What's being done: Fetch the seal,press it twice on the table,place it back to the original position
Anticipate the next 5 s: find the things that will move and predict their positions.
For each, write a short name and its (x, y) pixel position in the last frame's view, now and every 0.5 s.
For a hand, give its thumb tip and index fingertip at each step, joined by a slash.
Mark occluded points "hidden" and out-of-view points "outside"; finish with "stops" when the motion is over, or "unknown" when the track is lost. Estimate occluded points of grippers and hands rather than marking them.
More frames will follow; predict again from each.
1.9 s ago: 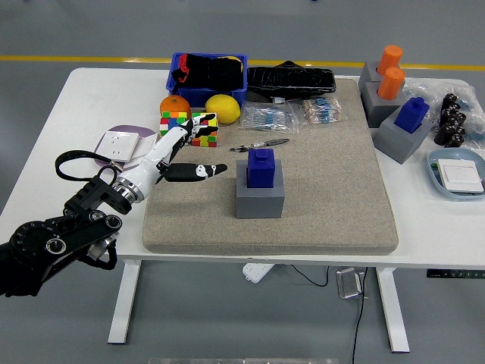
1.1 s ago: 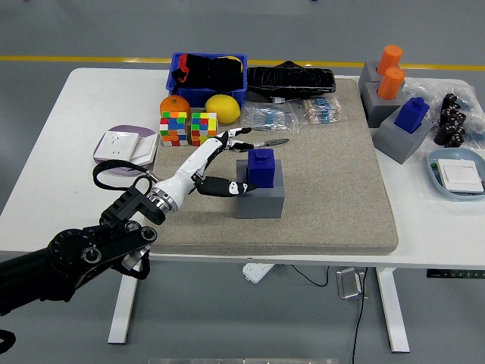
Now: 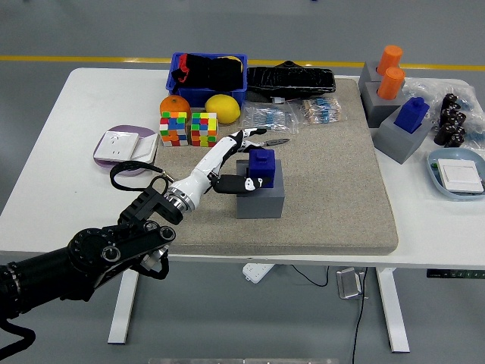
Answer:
blue square seal: (261, 169) (261, 168) (261, 165) (234, 132) (199, 148) (184, 167) (187, 173) (209, 153) (238, 148) (263, 162) (263, 167)
white and black robot hand: (270, 180)/(266, 130) (269, 176)/(267, 131) (271, 168)/(265, 125) (243, 135)/(230, 92) (208, 150)/(186, 111) (194, 168)/(177, 132) (197, 177)/(181, 142) (219, 158)/(205, 119) (247, 155)/(237, 112) (271, 171)/(267, 126) (271, 175)/(268, 131)

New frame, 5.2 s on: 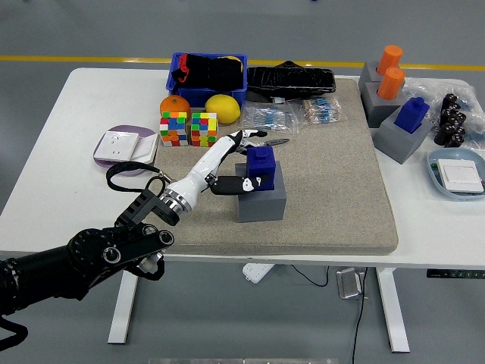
white and black robot hand: (269, 177)/(267, 133) (270, 182)/(268, 138) (270, 182)/(269, 137) (274, 185)/(262, 126) (231, 124)/(220, 91) (191, 111)/(172, 76) (180, 114)/(154, 81) (180, 118)/(153, 84) (182, 119)/(155, 85) (181, 118)/(154, 83) (179, 117)/(152, 81)

